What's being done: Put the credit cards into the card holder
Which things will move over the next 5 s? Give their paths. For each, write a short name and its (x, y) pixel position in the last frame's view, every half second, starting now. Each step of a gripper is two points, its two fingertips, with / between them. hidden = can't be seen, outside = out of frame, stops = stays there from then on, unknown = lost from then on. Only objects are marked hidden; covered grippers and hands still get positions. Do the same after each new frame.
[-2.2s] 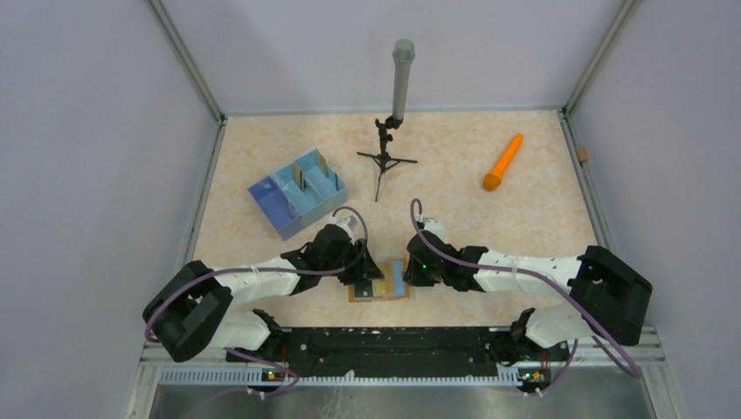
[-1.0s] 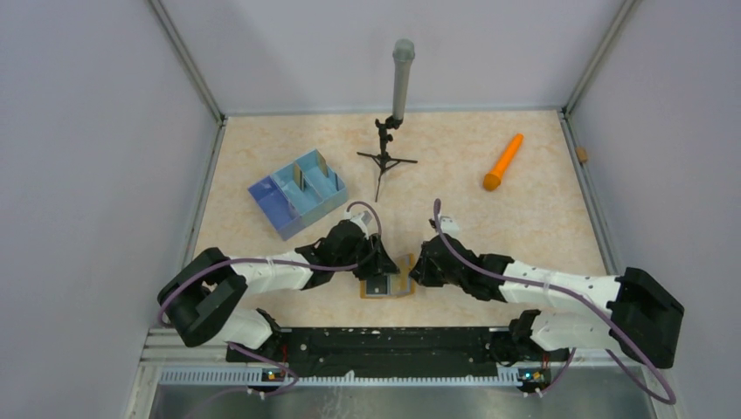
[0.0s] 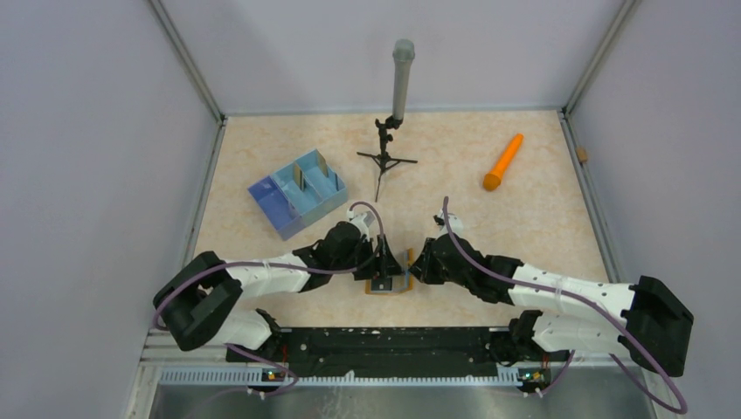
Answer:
robot's left gripper: (384, 274)/(404, 272) (388, 273)/(408, 272) (383, 272)/(404, 271) (374, 273)/(396, 272) (379, 269)/(402, 269) (383, 270)/(405, 270) (381, 269)/(404, 269) (369, 270)/(393, 270) (340, 236)/(369, 234) (293, 204)/(316, 196) (283, 209)/(300, 202)
robot's right gripper: (410, 269)/(411, 269) (410, 269)/(411, 269) (411, 269)/(412, 269) (414, 271)/(415, 271) (411, 269)/(412, 269) (410, 269)/(411, 269) (410, 269)/(411, 269) (414, 270)/(415, 270) (415, 268)/(430, 269) (425, 261)/(446, 264) (427, 259)/(446, 263)

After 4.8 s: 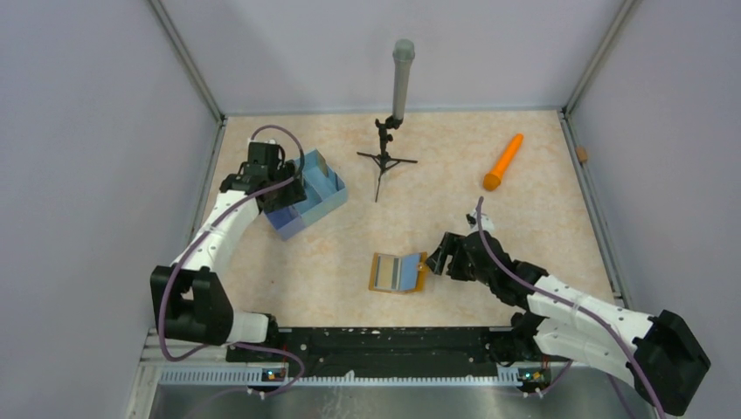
silver card with black stripe: hidden hidden hidden (285, 201) (279, 178) (367, 225) (380, 244) (392, 264) (401, 274) (409, 275) (411, 274)
robot's left gripper: (284, 205)/(304, 198) (283, 211)/(297, 206) (285, 211)/(294, 208) (287, 211)/(287, 211) (275, 180)/(275, 180) (358, 220)/(358, 220) (383, 254)/(383, 254) (378, 238)/(390, 250) (371, 260)/(391, 260) (378, 266)/(394, 267) (379, 266)/(391, 266)
robot's right gripper: (427, 260)/(447, 264) (427, 258)/(446, 262) (428, 261)/(446, 264) (428, 260)/(447, 264) (432, 236)/(458, 236) (407, 237)/(423, 221) (396, 259)/(397, 250) (391, 255)/(391, 254) (402, 263)/(402, 264) (411, 270)/(411, 270) (416, 270)/(416, 270)

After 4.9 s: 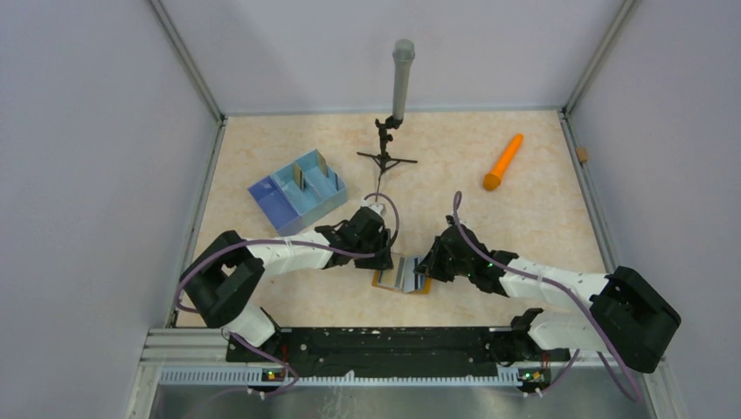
robot's left gripper: (379, 266)/(392, 266) (380, 266)/(390, 266) (380, 266)/(388, 266) (380, 266)/(388, 266) (380, 267)/(388, 267) (377, 271)/(389, 270) (382, 277)/(390, 276) (381, 277)/(392, 276) (350, 237)/(375, 233) (300, 180)/(322, 173) (308, 192)/(321, 187)
robot's right gripper: (415, 270)/(415, 270) (417, 272)/(418, 272) (417, 269)/(417, 269) (415, 265)/(415, 265) (411, 263)/(413, 264) (414, 265)/(422, 267) (408, 268)/(413, 269) (403, 268)/(409, 268) (411, 248)/(427, 249) (427, 236)/(443, 237) (429, 240)/(445, 241)

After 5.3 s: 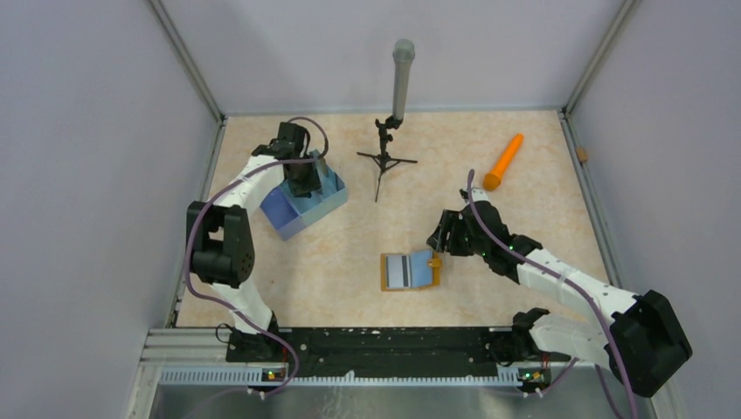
grey card with black stripe: hidden hidden (312, 193) (311, 194) (310, 194) (310, 195) (307, 193) (334, 184) (389, 249) (400, 243) (411, 232)
robot's left gripper: (311, 195)/(320, 192) (314, 194)/(317, 193) (312, 194)/(313, 194) (310, 193)/(310, 193) (309, 196)/(310, 196) (309, 199)/(310, 198) (305, 193)/(305, 193) (324, 181)/(324, 181) (381, 244)/(381, 244) (386, 242)/(391, 247) (396, 225)/(401, 225)
robot's right gripper: (429, 240)/(445, 242) (429, 241)/(444, 243) (428, 242)/(443, 244) (428, 244)/(443, 245) (427, 244)/(443, 246) (428, 245)/(443, 247) (428, 245)/(444, 247) (426, 220)/(446, 217) (408, 244)/(414, 233) (403, 258)/(403, 258) (414, 238)/(414, 238)

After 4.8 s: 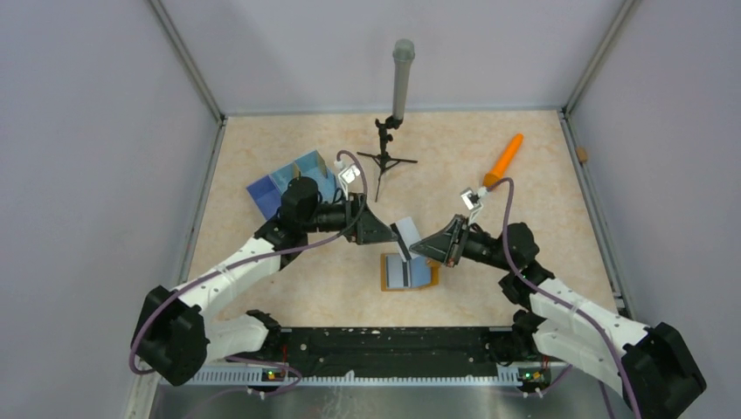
grey card with black stripe: (405, 237) (416, 226) (412, 233) (402, 248) (397, 262) (400, 272) (404, 278) stops
robot's left gripper: (389, 233)/(398, 236) (409, 220)/(411, 220) (415, 225)/(415, 225) (394, 247)/(394, 247) (394, 258)/(394, 258) (397, 268)/(397, 268) (402, 271)/(402, 271) stops
robot's right gripper: (410, 245)/(410, 245) (418, 231)/(418, 231) (418, 239)/(423, 236) (431, 265)/(453, 267) (421, 268)/(446, 268) (429, 268)/(440, 268) (434, 269)/(438, 269) stops

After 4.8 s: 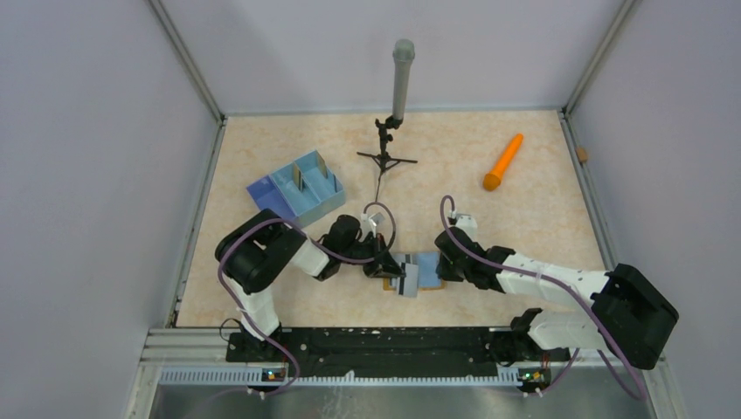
grey card with black stripe: (409, 280) (411, 277) (412, 271) (412, 269) (414, 267) (419, 266) (406, 265) (409, 265) (413, 265) stops
robot's left gripper: (405, 274)/(405, 274) (408, 271)/(408, 271) (408, 267)/(408, 267) (408, 263)/(408, 263) (411, 262)/(411, 262) (414, 261)/(416, 260) (404, 253)/(417, 252) (406, 256)/(412, 255) (411, 258)/(411, 258) stops

